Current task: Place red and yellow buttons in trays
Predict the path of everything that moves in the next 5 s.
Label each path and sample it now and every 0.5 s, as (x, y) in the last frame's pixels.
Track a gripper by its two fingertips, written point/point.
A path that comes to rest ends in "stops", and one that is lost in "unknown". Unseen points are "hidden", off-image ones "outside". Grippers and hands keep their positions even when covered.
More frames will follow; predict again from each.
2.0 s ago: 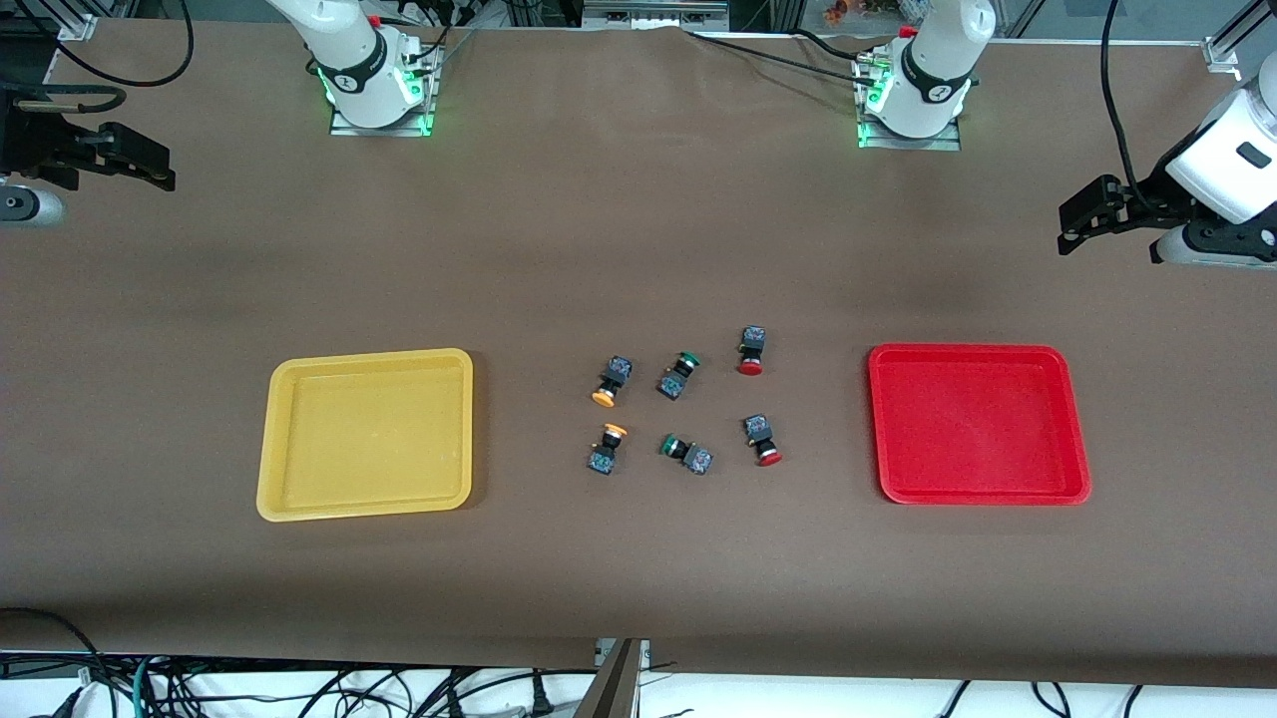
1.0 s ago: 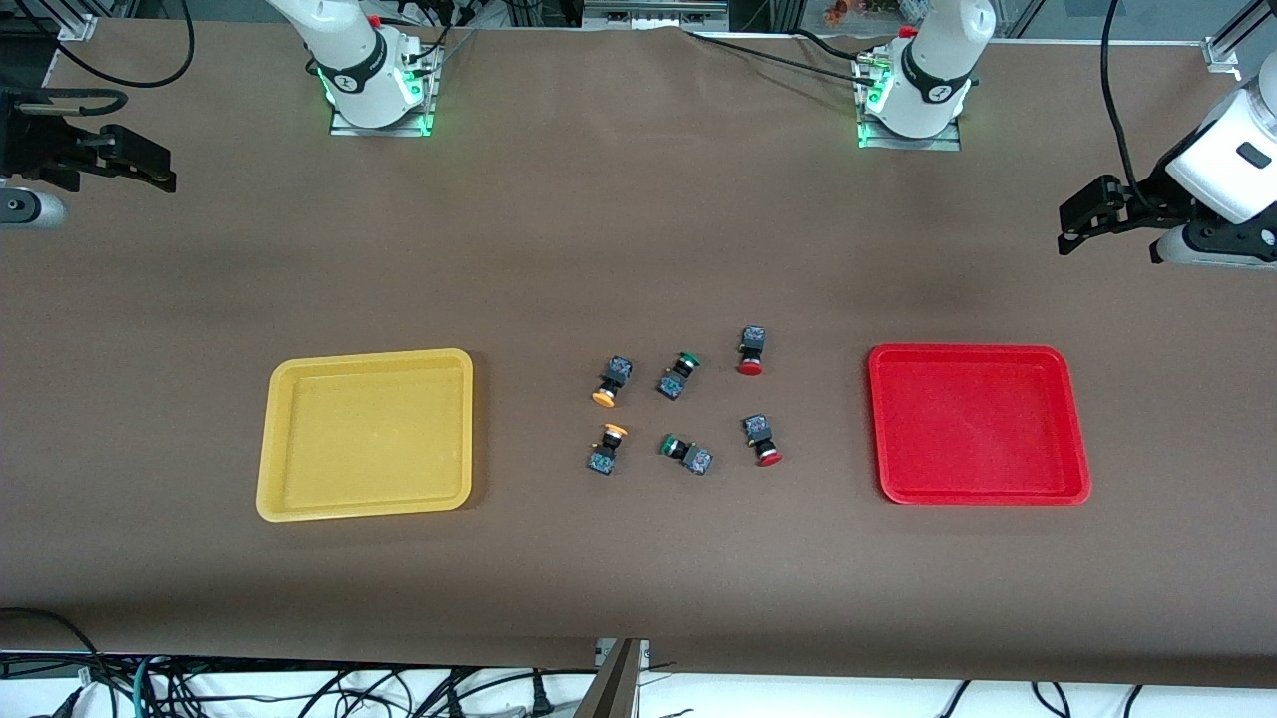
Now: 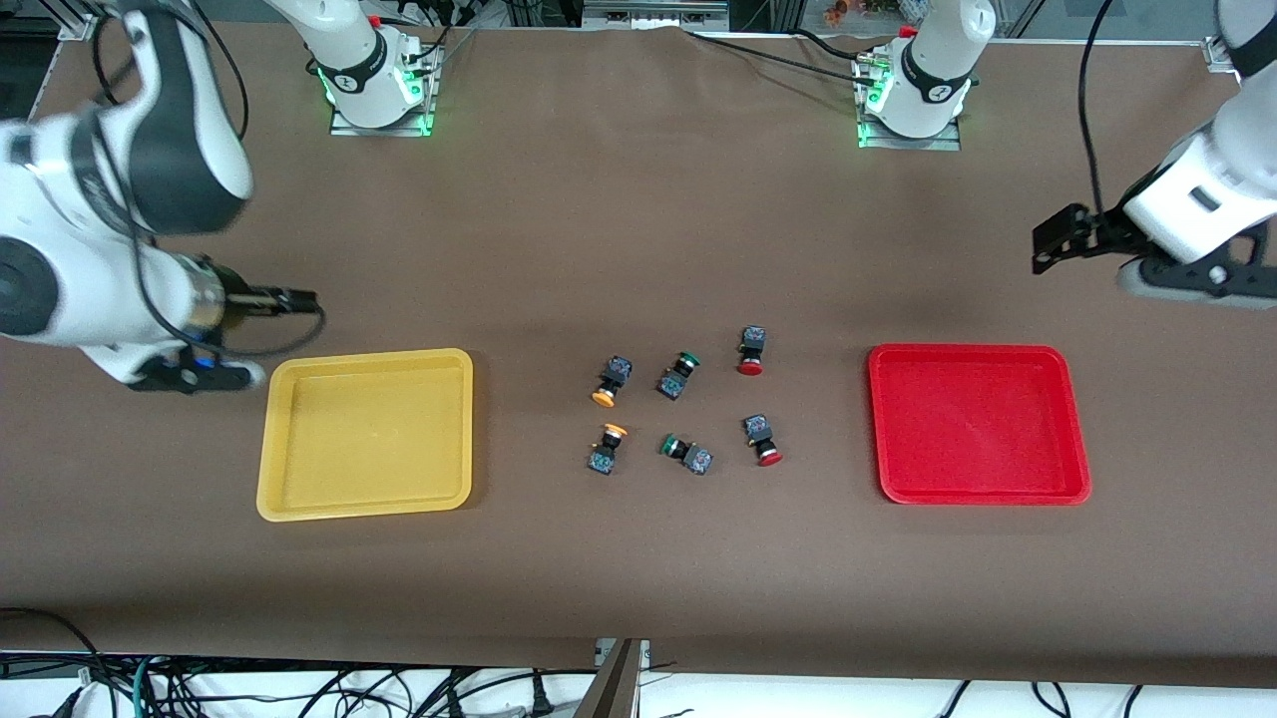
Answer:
yellow push button: (613, 381) (613, 381) (613, 381) (613, 381) (604, 384) (579, 394) (553, 403) (471, 408) (347, 409) (321, 413) hidden
robot's left gripper: (1037, 267)/(1118, 275) (922, 334)/(989, 349) (815, 404)/(874, 410) (757, 426)/(810, 415) (728, 443)/(779, 431) (731, 445)/(781, 434) (742, 443)/(766, 438) (769, 445)/(791, 440) (880, 429)/(906, 427) (909, 405)/(934, 406) (905, 402)/(942, 405)
robot's right gripper: (234, 304)/(305, 305) (383, 344)/(443, 355) (503, 359)/(553, 381) (560, 362)/(605, 385) (580, 356)/(625, 379) (591, 358)/(631, 378) (587, 375)/(608, 385) (431, 392)/(455, 396) (306, 399)/(329, 401) (303, 399)/(337, 402) (349, 430)/(406, 438)

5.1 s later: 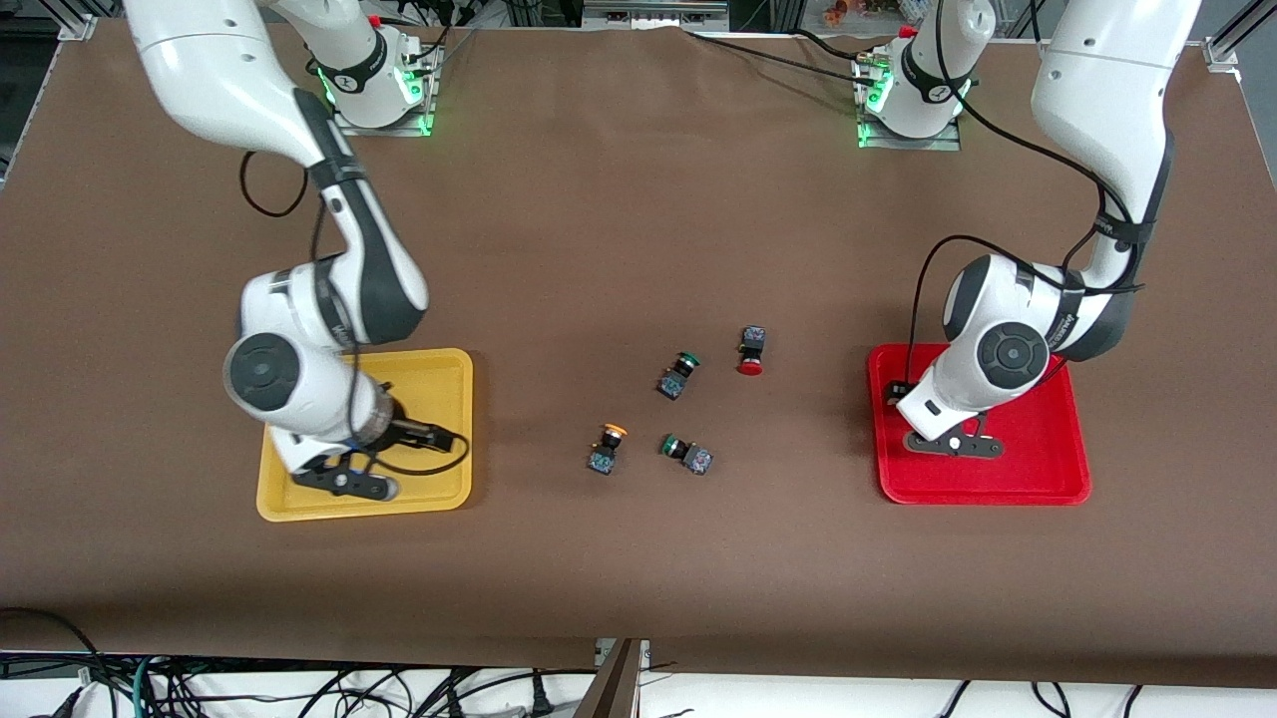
yellow push button: (607, 447) (607, 447) (607, 447) (607, 447) (607, 447) (596, 446) (495, 441) (398, 433) (400, 429) stops
red push button: (750, 349) hidden hidden hidden hidden hidden hidden hidden hidden (992, 429) (992, 429)
robot's left gripper: (897, 402)/(944, 406) (789, 352)/(847, 356) (730, 338)/(782, 342) (731, 341)/(773, 345) (745, 348)/(767, 350) (858, 366)/(884, 371) (990, 391)/(1015, 401) (988, 410)/(1016, 425) (981, 404)/(1035, 434) (988, 367)/(1059, 392) (1021, 315)/(1101, 331)
robot's right gripper: (382, 436)/(439, 447) (509, 437)/(559, 451) (546, 455)/(596, 468) (563, 454)/(614, 466) (573, 457)/(616, 466) (578, 461)/(601, 466) (467, 462)/(494, 465) (382, 450)/(408, 450) (386, 437)/(410, 437) (306, 411)/(366, 409) (170, 309)/(241, 305)

